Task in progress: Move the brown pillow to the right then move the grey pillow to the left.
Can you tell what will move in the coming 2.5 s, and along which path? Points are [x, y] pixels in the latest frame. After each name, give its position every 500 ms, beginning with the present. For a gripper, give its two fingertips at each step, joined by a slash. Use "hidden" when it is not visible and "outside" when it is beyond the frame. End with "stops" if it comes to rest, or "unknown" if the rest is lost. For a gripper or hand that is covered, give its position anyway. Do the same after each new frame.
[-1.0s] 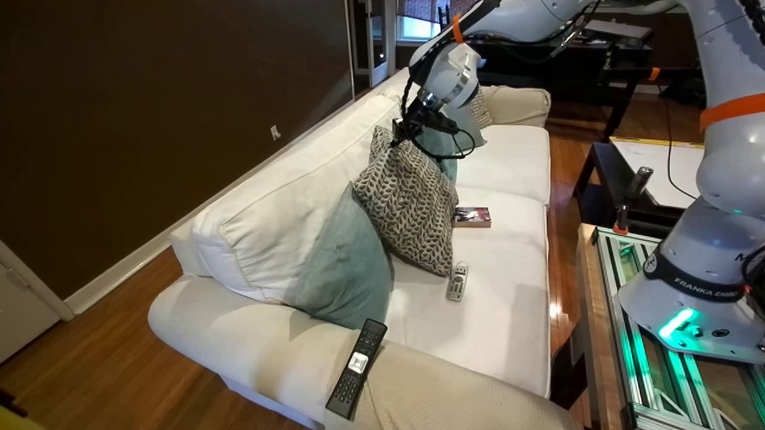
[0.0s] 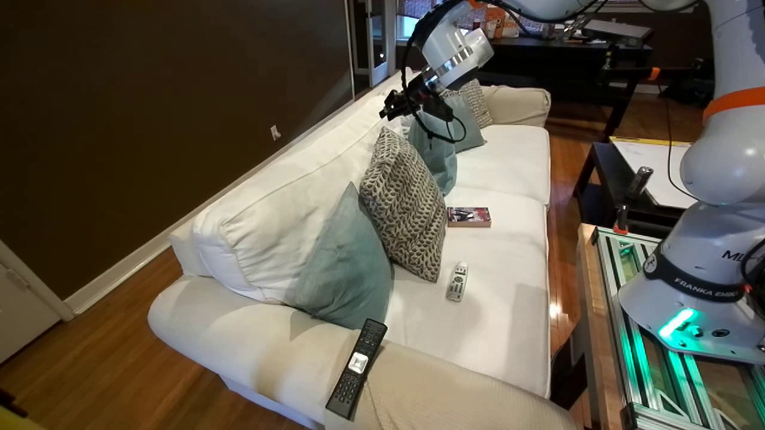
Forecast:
gripper: [388, 119]/[381, 117] [396, 114]/[381, 108] [423, 109]/[408, 108] [439, 110]/[425, 119] [433, 112]/[423, 125] [420, 109]/[410, 124]

